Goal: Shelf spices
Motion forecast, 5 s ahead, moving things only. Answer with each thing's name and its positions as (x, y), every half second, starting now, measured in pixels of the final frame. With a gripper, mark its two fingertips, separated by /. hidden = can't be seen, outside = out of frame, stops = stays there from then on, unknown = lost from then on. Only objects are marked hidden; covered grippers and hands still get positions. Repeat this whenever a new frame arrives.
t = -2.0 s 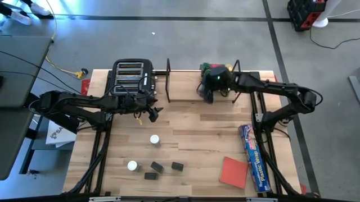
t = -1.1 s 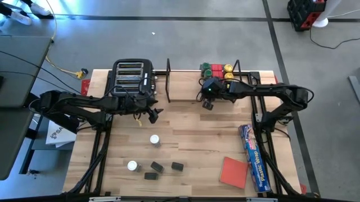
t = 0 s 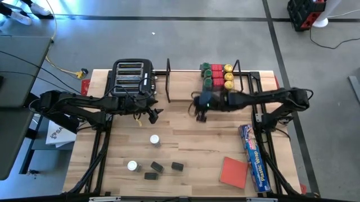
white-capped spice bottle: (156, 141) (156, 141) (156, 141) (157, 136) (166, 113) (182, 88) (191, 77) (194, 76) (196, 75) (197, 74) (198, 73)
robot's left gripper: (158, 101)/(163, 109) (157, 106)/(161, 114) (140, 101)/(147, 108) stops
robot's right gripper: (194, 103)/(194, 102) (171, 140)/(170, 136) (152, 143)/(150, 131) (153, 144)/(150, 134) (158, 127)/(157, 119) (182, 82)/(184, 75) (189, 77)/(192, 71) (191, 77)/(194, 70) (192, 75)/(195, 69) (194, 74)/(197, 65) (193, 70)/(197, 62)

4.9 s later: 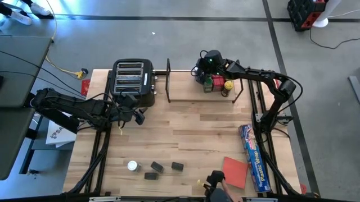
white-capped spice bottle: (134, 167) (134, 167) (134, 167) (134, 167) (141, 158) (155, 148) (157, 147) (164, 144) (176, 142) (188, 140) (188, 140)
robot's left gripper: (140, 100)/(147, 107) (141, 100)/(148, 107) (140, 135)/(141, 145) (123, 166)/(125, 174) (133, 149)/(137, 155) (147, 136)/(150, 142) (147, 147)/(148, 154) (162, 139)/(164, 144) (168, 137)/(169, 142) (167, 134)/(169, 139) (166, 129)/(168, 134)
robot's right gripper: (194, 71)/(197, 63) (193, 68)/(197, 59) (179, 95)/(181, 84) (178, 99)/(179, 87) (178, 100)/(180, 89) (174, 122)/(174, 111) (164, 149)/(166, 138) (167, 150)/(168, 139) (179, 138)/(184, 128) (186, 134)/(192, 126) (182, 129)/(190, 125)

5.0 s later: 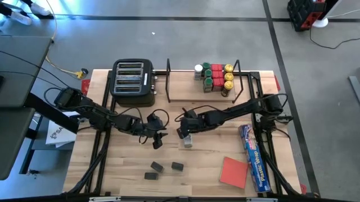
white-capped spice bottle: (188, 140) (188, 140) (191, 126) (193, 116) (193, 120) (194, 124) (195, 126) (197, 127) (197, 127) (194, 125) (186, 119)
robot's right gripper: (182, 129)/(190, 125) (181, 133)/(190, 129) (183, 128)/(189, 125) (189, 110)/(195, 108) (190, 116)/(197, 113) (188, 114)/(195, 111) (179, 123)/(184, 117) (191, 122)/(197, 116) (190, 122)/(198, 117) (187, 120)/(192, 117) (183, 116)/(188, 112)

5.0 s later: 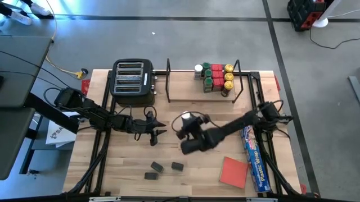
robot's right gripper: (183, 116)/(188, 112) (186, 119)/(191, 116) (180, 128)/(190, 119) (183, 124)/(190, 115) (190, 128)/(186, 115) (190, 130)/(185, 119) (190, 126)/(188, 120) (191, 93)/(192, 86) (197, 89)/(198, 82) (197, 85)/(199, 77) (197, 82)/(198, 73)

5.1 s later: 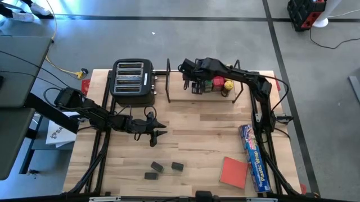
robot's left gripper: (166, 127)/(167, 132) (166, 127)/(167, 132) (166, 128)/(167, 133) (166, 128)/(167, 133) (166, 128)/(167, 133) (166, 128)/(167, 133) (166, 132)/(166, 137) (162, 142)/(163, 147) (158, 147)/(158, 152) stops
robot's right gripper: (196, 83)/(198, 74) (194, 88)/(194, 82) (197, 93)/(197, 92) (198, 87)/(198, 87) (196, 88)/(196, 88) (196, 85)/(196, 85) (182, 123)/(182, 123) (176, 174)/(175, 170) (173, 175)/(175, 162) (174, 170)/(177, 158) (175, 170)/(176, 161)

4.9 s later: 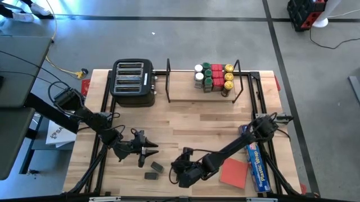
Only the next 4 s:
black-lidded spice tin: (177, 167) (178, 161) (179, 98) (183, 76) (185, 76) (186, 76) stops
robot's left gripper: (158, 147)/(158, 152) (158, 147)/(158, 152) (161, 137)/(162, 142) (164, 122)/(166, 126) (165, 117)/(167, 122) stops
robot's right gripper: (174, 171)/(176, 160) (176, 163)/(176, 158) (176, 106)/(176, 101) (181, 74)/(181, 70) (181, 76)/(181, 73) (182, 78)/(182, 73) (184, 76)/(184, 71) (185, 74)/(185, 67) (184, 74)/(184, 66)

